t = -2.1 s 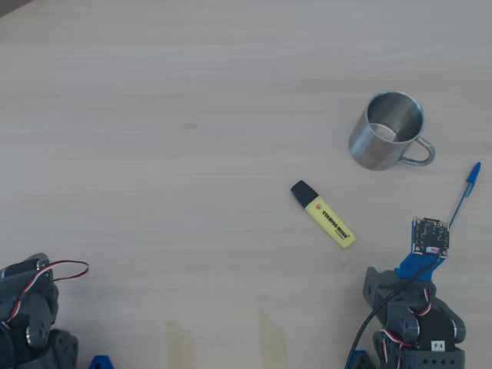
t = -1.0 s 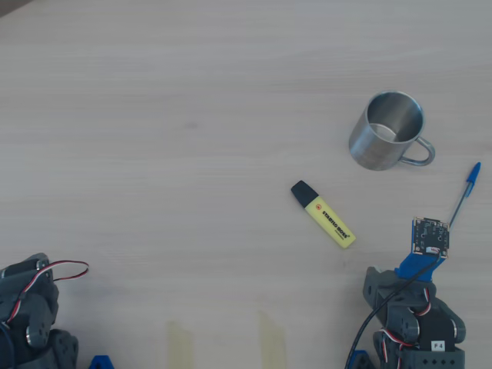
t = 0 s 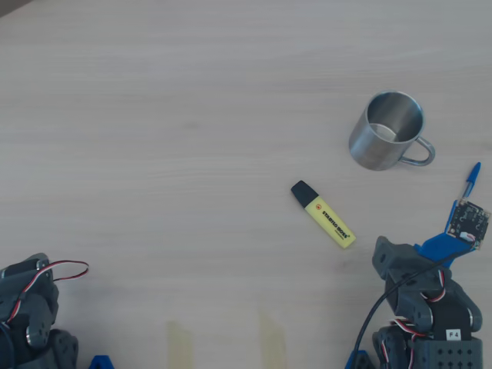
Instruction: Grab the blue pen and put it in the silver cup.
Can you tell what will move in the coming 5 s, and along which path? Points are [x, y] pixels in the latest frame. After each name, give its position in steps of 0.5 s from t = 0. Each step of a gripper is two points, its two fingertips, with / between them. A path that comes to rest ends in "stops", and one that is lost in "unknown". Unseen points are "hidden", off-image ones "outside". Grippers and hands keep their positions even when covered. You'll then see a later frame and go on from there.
gripper: [387, 227]/[395, 246] [404, 218]/[411, 239] [426, 204]/[430, 227] [446, 178]/[451, 201] [474, 174]/[480, 202] [472, 175]/[478, 202] [463, 161]/[471, 188] [459, 159]/[467, 185] [468, 156]/[475, 182] [461, 167]/[468, 192] [455, 179]/[462, 204]

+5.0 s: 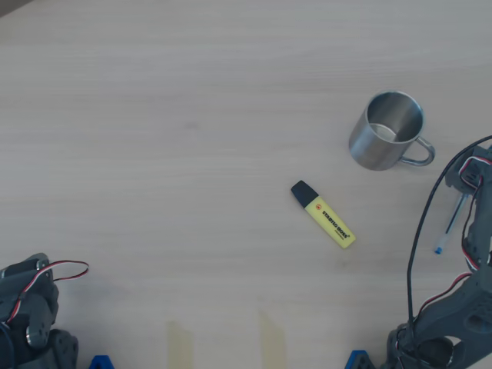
blue ballpoint pen: [459, 208] [459, 208] [456, 206] [454, 204] [453, 204] [447, 201] [444, 203] [449, 196] [455, 178] [460, 166] [461, 149]
gripper: [455, 179]/[462, 204] [448, 188]/[456, 212] [447, 187]/[455, 211] [450, 187]/[452, 196] [450, 187]/[452, 195] [449, 188]/[450, 191] [448, 189]/[449, 191] [459, 177]/[460, 179] [466, 156]/[466, 158] [474, 141]/[475, 144] [479, 129]/[480, 131]

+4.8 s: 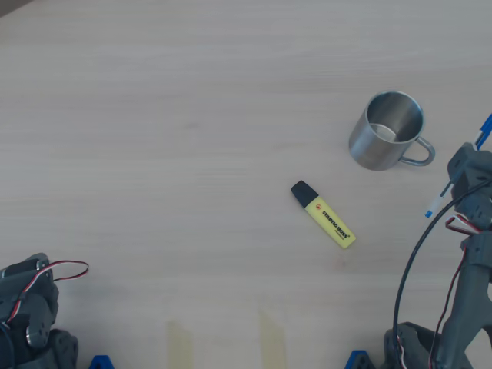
blue ballpoint pen: [463, 161] [458, 132] [444, 105] [448, 96] [458, 91] [456, 90] [438, 74] [430, 61] [423, 55] [416, 52] [415, 56]
gripper: [479, 137]/[480, 139] [472, 110]/[473, 113] [458, 86]/[459, 87] [461, 79]/[462, 80] [474, 83]/[475, 83] [470, 82]/[472, 83] [455, 63]/[457, 64] [441, 49]/[443, 50] [428, 41]/[430, 42] [422, 40]/[423, 41] [421, 40]/[423, 41]

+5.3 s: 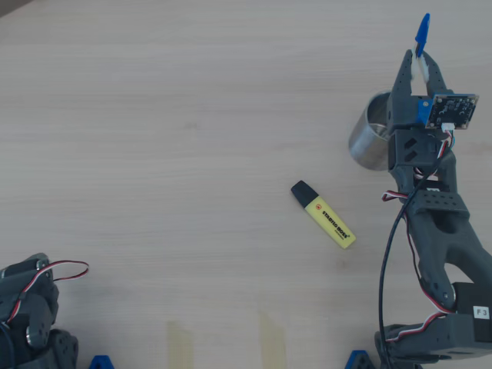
blue ballpoint pen: [416, 59] [412, 71] [408, 83] [406, 87] [408, 87] [411, 86] [407, 96] stops
gripper: [423, 45]/[425, 46] [421, 58]/[423, 59] [414, 71]/[415, 72] [416, 78]/[418, 79] [418, 78]/[419, 79] [418, 78]/[419, 80] [411, 75]/[424, 90] [400, 76]/[416, 96] [396, 68]/[413, 88] [397, 84]/[415, 106] [409, 108]/[425, 130]

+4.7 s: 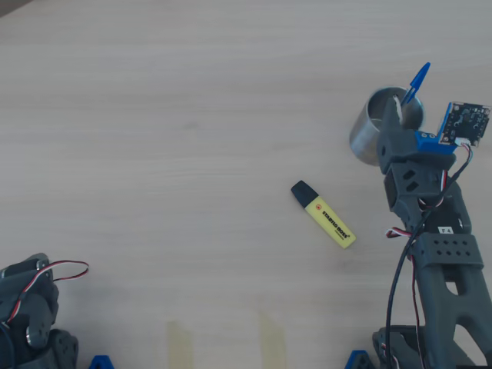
gripper: [402, 92]/[419, 113] [410, 118]/[427, 141] [402, 152]/[418, 173] [396, 168]/[410, 187] [389, 189]/[403, 210] [384, 207]/[399, 229] [377, 229]/[392, 253] [374, 258]/[390, 282] [374, 259]/[386, 277] [374, 260]/[374, 261] [375, 260]/[375, 260]

